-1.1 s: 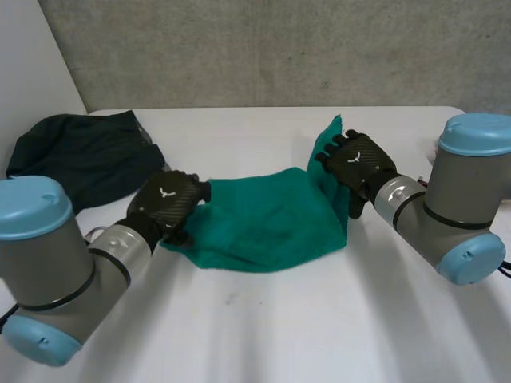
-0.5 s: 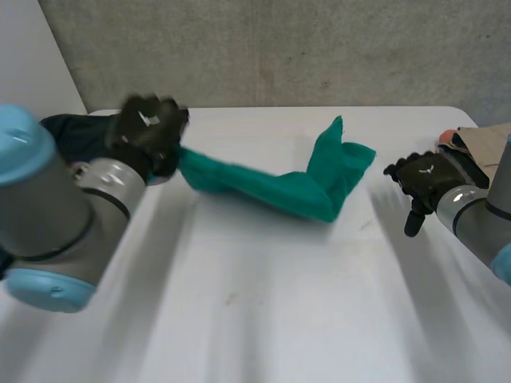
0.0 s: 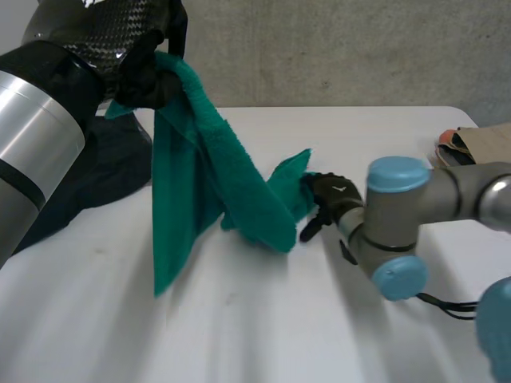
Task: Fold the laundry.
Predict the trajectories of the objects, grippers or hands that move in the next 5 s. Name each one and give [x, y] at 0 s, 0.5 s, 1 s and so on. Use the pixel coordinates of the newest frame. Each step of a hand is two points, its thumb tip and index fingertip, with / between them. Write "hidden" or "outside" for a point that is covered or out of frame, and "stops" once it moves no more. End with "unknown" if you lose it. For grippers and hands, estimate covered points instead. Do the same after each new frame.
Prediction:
green towel: [217, 177] [223, 183] [259, 212] [262, 208] [271, 206] [270, 202] [257, 190] [246, 188] [245, 176] [255, 157] [270, 147]
left robot hand: [172, 86]/[172, 70] [141, 114]/[142, 99] [135, 226]/[136, 202] [152, 231]/[151, 190] [152, 251]/[168, 218] [166, 215]/[172, 202] [157, 171]/[162, 159] [159, 151]/[159, 140] [136, 140]/[136, 127] [85, 107]/[85, 92] [111, 109]/[114, 95]
right robot hand: [304, 238]/[305, 184] [333, 197]/[323, 173] [380, 172]/[360, 144] [383, 184]/[356, 130] [396, 233]/[366, 181] [391, 228]/[363, 174] [386, 222]/[365, 170] [373, 203]/[356, 166] [394, 161]/[379, 140] [462, 98]/[449, 82] [438, 108]/[424, 93]

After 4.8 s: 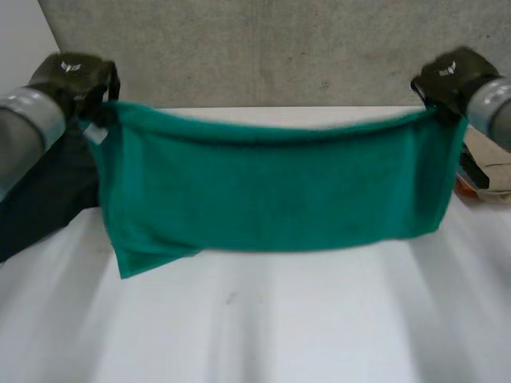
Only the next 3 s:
green towel: [271, 187] [268, 88] [280, 195] [294, 224] [294, 225] [291, 226] [287, 228]
left robot hand: [109, 118]/[110, 105] [115, 94]/[119, 81] [129, 241]/[139, 227] [151, 211]/[160, 197] [145, 224]/[156, 209] [132, 262]/[144, 245] [119, 299]/[133, 281]
right robot hand: [446, 120]/[431, 106] [426, 91]/[413, 74] [445, 222]/[422, 207] [437, 213]/[419, 198] [452, 215]/[434, 199] [474, 231]/[456, 215] [497, 247]/[477, 231]

